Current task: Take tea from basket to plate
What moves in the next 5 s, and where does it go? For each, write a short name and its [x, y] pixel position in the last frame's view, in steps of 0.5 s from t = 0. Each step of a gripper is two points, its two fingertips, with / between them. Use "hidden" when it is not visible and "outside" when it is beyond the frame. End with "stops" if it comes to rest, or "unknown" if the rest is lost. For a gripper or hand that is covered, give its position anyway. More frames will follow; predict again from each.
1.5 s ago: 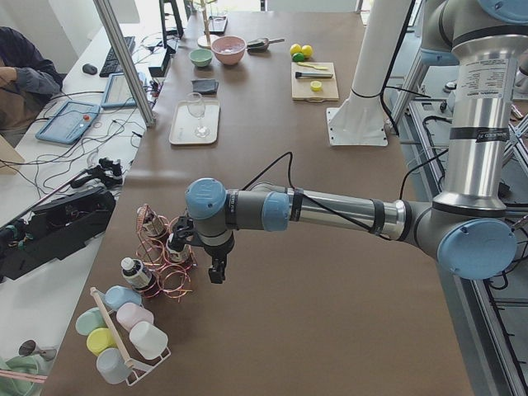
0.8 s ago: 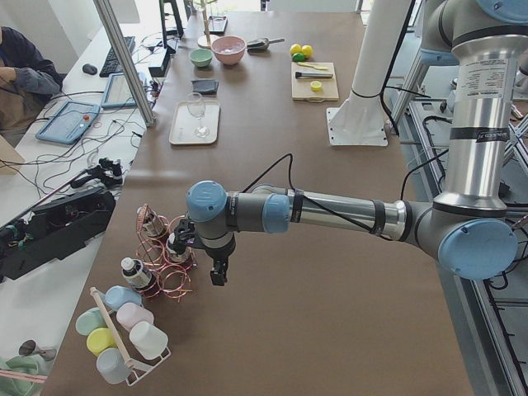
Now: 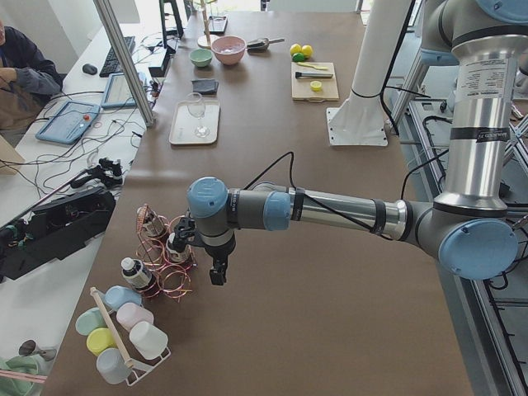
tea bottle: [141, 277] [141, 277] [141, 277] [141, 277] [141, 277] [141, 277] [141, 277] [141, 277] [141, 277] [143, 281] [143, 267]
tea bottle: [180, 252] [180, 252] [180, 252] [180, 252] [180, 252] [180, 252] [180, 252] [180, 252] [180, 252] [178, 252] [176, 237]
robot's left gripper: [223, 281]/[229, 252] [220, 279]/[231, 251] [211, 270]/[234, 249] [184, 256]/[217, 246] [144, 253]/[180, 245] [123, 238]/[158, 231] [131, 223]/[163, 218] [133, 221]/[163, 218] [140, 225]/[150, 224] [135, 226]/[144, 225] [120, 213]/[129, 213]

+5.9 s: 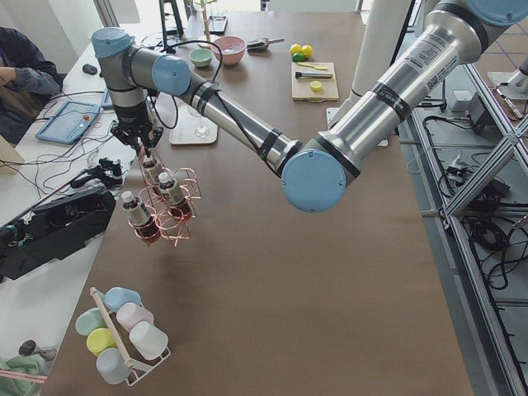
copper wire basket: [167, 202] [192, 177] [216, 153] [239, 139] [250, 128] [257, 118] [264, 109] [266, 108] [268, 108] stops
tea bottle: [155, 176] [178, 154] [201, 134] [222, 121] [234, 111] [243, 101] [252, 91] [255, 91] [257, 92] stops
tea bottle: [141, 218] [171, 192] [200, 168] [226, 154] [238, 143] [245, 133] [253, 122] [256, 121] stops
tea bottle: [175, 196] [200, 172] [224, 148] [247, 134] [258, 123] [265, 114] [272, 105] [275, 104] [277, 105] stops
robot's left gripper: [141, 157]/[148, 157] [174, 125]/[181, 125] [202, 107]/[209, 107] [222, 93]/[229, 93] [244, 79]/[250, 78] [256, 72]/[262, 71] [262, 73]/[267, 72] [264, 76]/[270, 76] [264, 76]/[269, 76] [265, 73]/[270, 72] [266, 71]/[271, 71]
robot's right gripper: [263, 5]/outside [262, 3]/outside [263, 3]/outside [264, 2]/outside outside outside outside [251, 1]/outside [250, 15]/[241, 12] [254, 30]/[244, 29] [250, 47]/[240, 45]

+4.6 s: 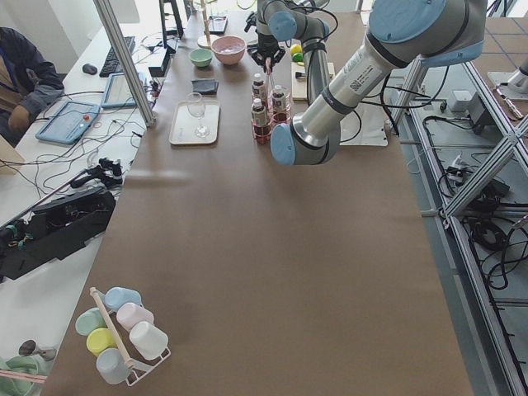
tea bottle: [259, 93] [259, 93] [259, 93] [259, 93] [259, 93] [259, 94] [259, 95] [259, 94] [258, 92] [257, 87] [255, 80]
robot's right gripper: [254, 32]/[243, 30] [249, 49]/[240, 46] [249, 59]/[239, 55] [249, 65]/[241, 61] [252, 71]/[245, 67] [257, 76]/[249, 71] [256, 78]/[248, 73] [256, 80]/[247, 75] [253, 81]/[249, 78] [253, 74]/[249, 71] [248, 65]/[244, 62]

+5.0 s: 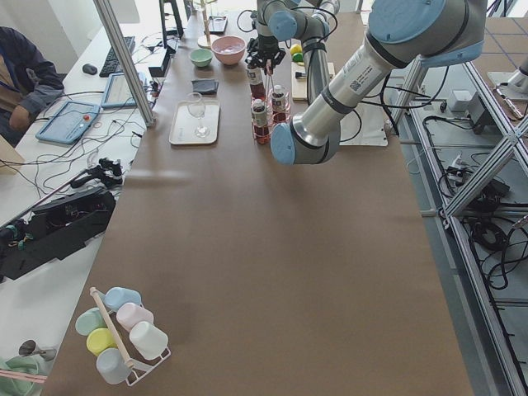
copper wire basket: [271, 109] [270, 109] [269, 109] [269, 109] [264, 108] [257, 111] [240, 128] [223, 146] [211, 166] [203, 190] [195, 214]
tea bottle: [256, 82] [244, 68] [228, 55] [211, 44] [197, 61] [185, 75] hidden hidden hidden hidden hidden
tea bottle: [260, 121] [260, 121] [260, 121] [260, 121] [255, 122] [248, 125] [230, 144] [211, 163] [196, 185] [185, 210] [175, 235]
tea bottle: [279, 106] [278, 105] [278, 105] [278, 105] [273, 104] [266, 107] [249, 125] [232, 142] [220, 162] [212, 185] [204, 208]
robot's left gripper: [266, 75]/[271, 74] [266, 75]/[271, 75] [266, 76]/[271, 75] [265, 76]/[270, 76] [260, 75]/[266, 74] [250, 71]/[256, 71] [231, 75]/[236, 74] [211, 99]/[217, 98] [200, 127]/[207, 126] [194, 153]/[202, 153] [178, 179]/[186, 178]
robot's right gripper: [249, 66]/[245, 63] [237, 46]/[233, 44] [223, 25]/[220, 23] [198, 25]/[196, 22] [171, 38]/[170, 35] [176, 61]/[174, 57] [181, 72]/[180, 68] [183, 77]/[182, 73] [185, 80]/[184, 76] [187, 82]/[185, 73] [188, 79]/[185, 68]

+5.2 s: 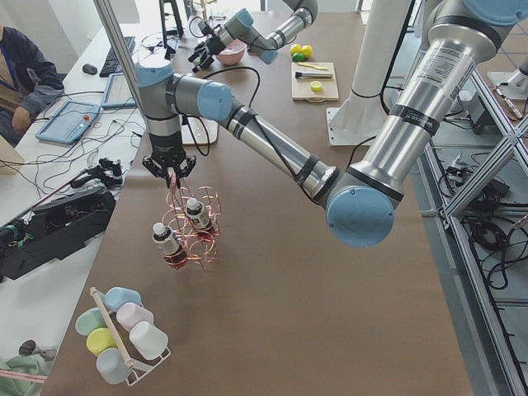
robot's left gripper: [172, 186]/[179, 186] [166, 195]/[174, 195] [170, 199]/[177, 199] [171, 199]/[179, 199] [161, 197]/[191, 197] [168, 207]/[200, 202] [178, 224]/[200, 200] [201, 249]/[206, 219] [216, 270]/[214, 239] [221, 275]/[217, 244] [210, 298]/[209, 266]
robot's right gripper: [191, 72]/[187, 62] [214, 49]/[210, 39] [225, 26]/[224, 15] [235, 2]/outside outside [259, 0]/outside [260, 4]/outside [259, 7]/[259, 0] [256, 7]/[256, 0] [255, 4]/outside [255, 2]/outside

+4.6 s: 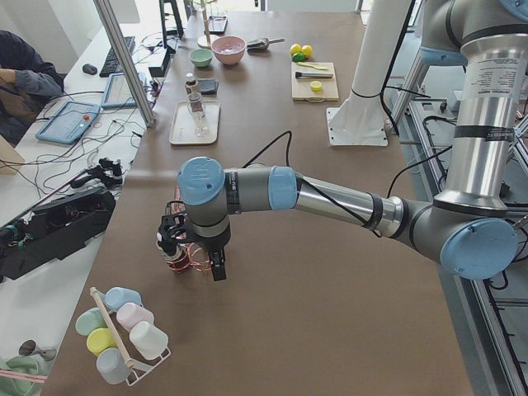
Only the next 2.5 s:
robot's left gripper: [221, 276]/[217, 244] [210, 300]/[208, 268] [205, 309]/[202, 277] [202, 291]/[201, 261] stops

